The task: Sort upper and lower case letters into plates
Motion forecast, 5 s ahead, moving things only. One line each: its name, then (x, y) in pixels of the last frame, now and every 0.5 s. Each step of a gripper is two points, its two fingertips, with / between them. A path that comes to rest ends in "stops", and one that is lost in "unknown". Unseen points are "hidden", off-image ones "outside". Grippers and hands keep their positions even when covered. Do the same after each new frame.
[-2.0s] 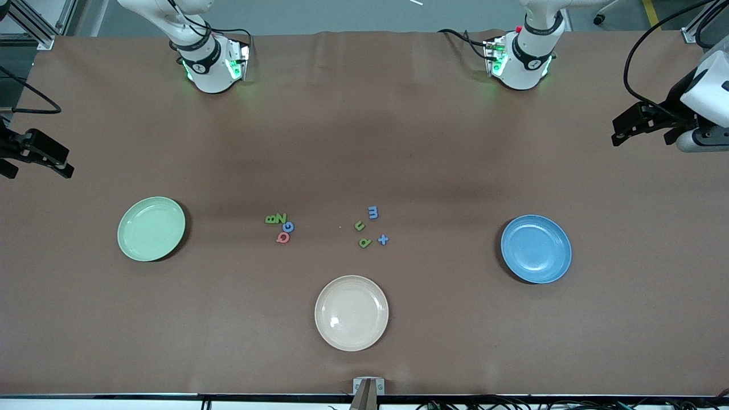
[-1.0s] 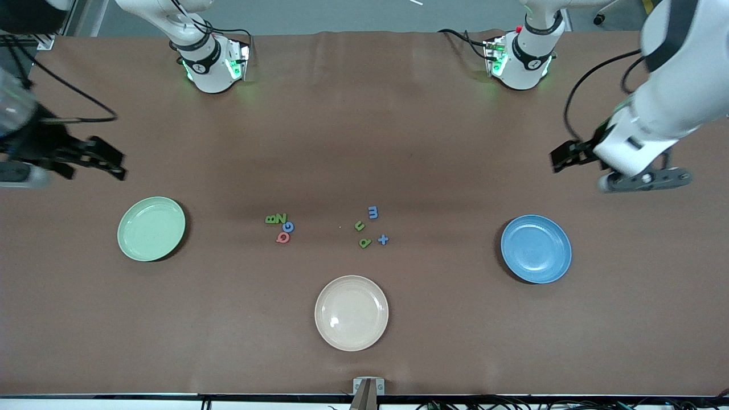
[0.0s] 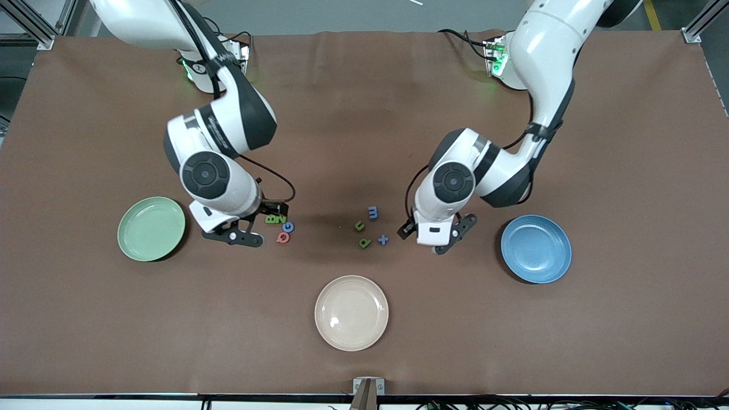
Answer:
blue letter x: (383, 239) (383, 239) hidden hidden hidden hidden hidden hidden hidden hidden (541, 235)
robot's left gripper: (407, 232)/(428, 212) (383, 246)/(396, 228) (380, 246)/(392, 230) (379, 249)/(390, 234) (379, 245)/(387, 235) (390, 248)/(395, 241) (458, 254)/(464, 247) (517, 236)/(523, 230) (539, 240)/(551, 229) (496, 242)/(519, 222) (405, 214)/(431, 199)
robot's right gripper: (243, 206)/(278, 212) (259, 226)/(290, 232) (266, 237)/(293, 243) (271, 239)/(292, 244) (274, 239)/(290, 243) (277, 240)/(287, 242) (266, 235)/(277, 237) (196, 229)/(207, 229) (160, 219)/(171, 218) stops

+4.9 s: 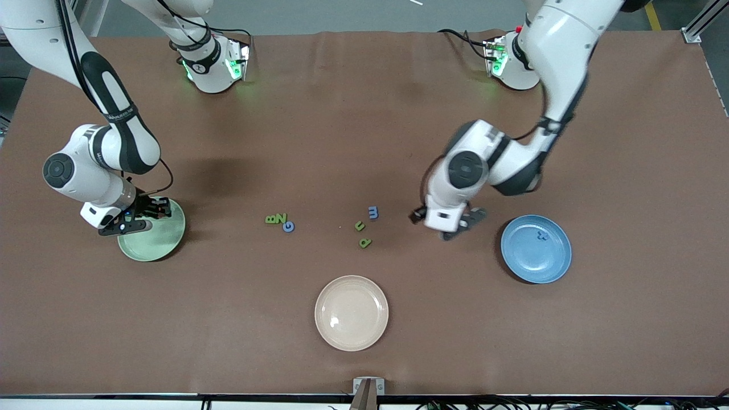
robot's left gripper: (421, 219)/(446, 203) (376, 210)/(400, 201) (370, 214)/(390, 207) (364, 214)/(381, 208) (366, 215)/(381, 210) (371, 217)/(382, 213) (375, 221)/(383, 218) (425, 248)/(433, 243) (507, 252)/(514, 246) (534, 249)/(541, 243) (527, 255)/(542, 240)
robot's right gripper: (158, 216)/(169, 215) (161, 216)/(171, 214) (148, 220)/(174, 215) (170, 219)/(200, 212) (231, 218)/(261, 206) (270, 227)/(297, 214) (275, 233)/(301, 220) (280, 231)/(302, 220) (282, 230)/(300, 221) (283, 230)/(298, 222) (286, 230)/(295, 225)

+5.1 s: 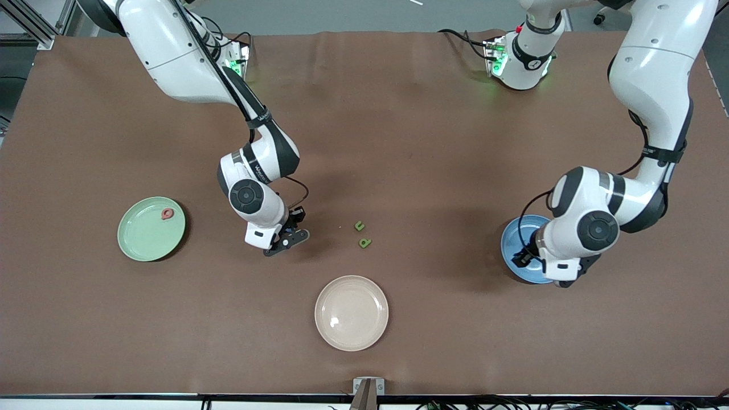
robot's left gripper: (519, 257)/(538, 238) (443, 241)/(469, 222) (387, 245)/(407, 226) (363, 247)/(382, 231) (357, 247)/(375, 233) (358, 249)/(373, 236) (359, 248)/(372, 236) (361, 249)/(373, 237) (362, 248)/(370, 240) (368, 252)/(377, 243) (398, 255)/(408, 245)
robot's right gripper: (286, 230)/(295, 225) (263, 230)/(273, 225) (200, 223)/(211, 217) (154, 219)/(164, 212) (138, 224)/(148, 218) (141, 224)/(152, 217) (133, 224)/(153, 210) (183, 212)/(209, 207) (221, 202)/(250, 211) (248, 198)/(265, 220) (253, 197)/(266, 221)

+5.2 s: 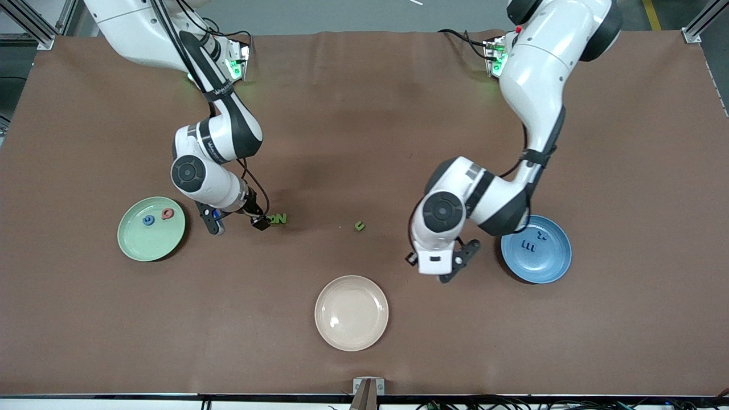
green letter B: (271, 220) (271, 220) (271, 220) (271, 220) (271, 220) (271, 220) (271, 220) (248, 221) hidden hidden hidden
robot's left gripper: (421, 255)/(430, 245) (506, 254)/(515, 244) (538, 248)/(547, 239) (534, 249)/(548, 235) (484, 247)/(506, 228) (409, 236)/(432, 219) (374, 242)/(392, 225) (356, 238)/(369, 221) (358, 237)/(369, 219) (355, 232)/(366, 217) (357, 230)/(365, 218)
robot's right gripper: (255, 196)/(268, 221) (265, 200)/(274, 222) (262, 209)/(267, 226) (265, 212)/(269, 229) (267, 214)/(270, 229) (269, 216)/(271, 228) (270, 219)/(271, 227) (244, 219)/(247, 227) (178, 214)/(185, 219) (133, 219)/(142, 221) (144, 235)/(152, 236)

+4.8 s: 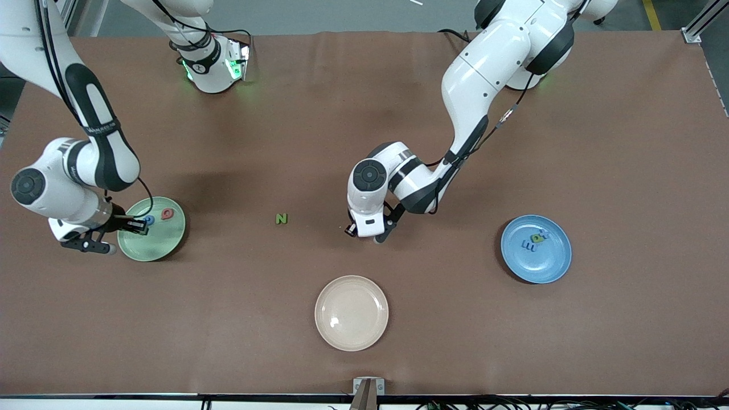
robot's left gripper: (356, 231)/(366, 218) (358, 229)/(363, 222) (375, 241)/(379, 234) (420, 246)/(425, 237) (483, 243)/(489, 234) (538, 243)/(545, 235) (540, 252)/(562, 227) (550, 257)/(574, 230) (583, 243)/(620, 224) (622, 193)/(671, 181) (647, 153)/(701, 145)
robot's right gripper: (138, 231)/(146, 232) (149, 237)/(157, 238) (144, 240)/(167, 242) (192, 225)/(224, 220) (257, 207)/(288, 203) (275, 216)/(304, 212) (274, 218)/(301, 215) (273, 219)/(298, 216) (277, 219)/(295, 217) (280, 220)/(292, 219) (275, 220)/(286, 219)

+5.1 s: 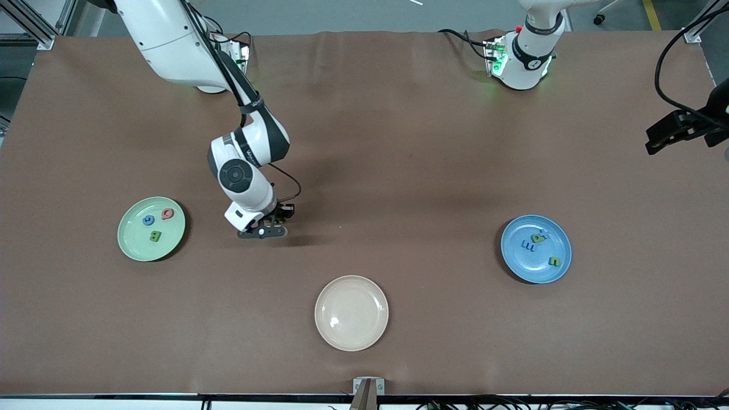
robot's left gripper: (649, 151)/(704, 143) (636, 131)/(686, 126) (627, 128)/(677, 125) (631, 132)/(681, 129) (625, 138)/(675, 135) (625, 140)/(675, 137) (627, 144)/(677, 141) (629, 148)/(679, 145) (629, 150)/(678, 146) stops
robot's right gripper: (273, 219)/(283, 219) (215, 214)/(226, 213) (160, 220)/(171, 218) (155, 234)/(166, 232) (162, 238)/(172, 236) (159, 239)/(176, 235) (132, 230)/(164, 225) (87, 187)/(124, 185) (16, 147)/(64, 148) (29, 153)/(79, 155) (13, 158)/(63, 162)

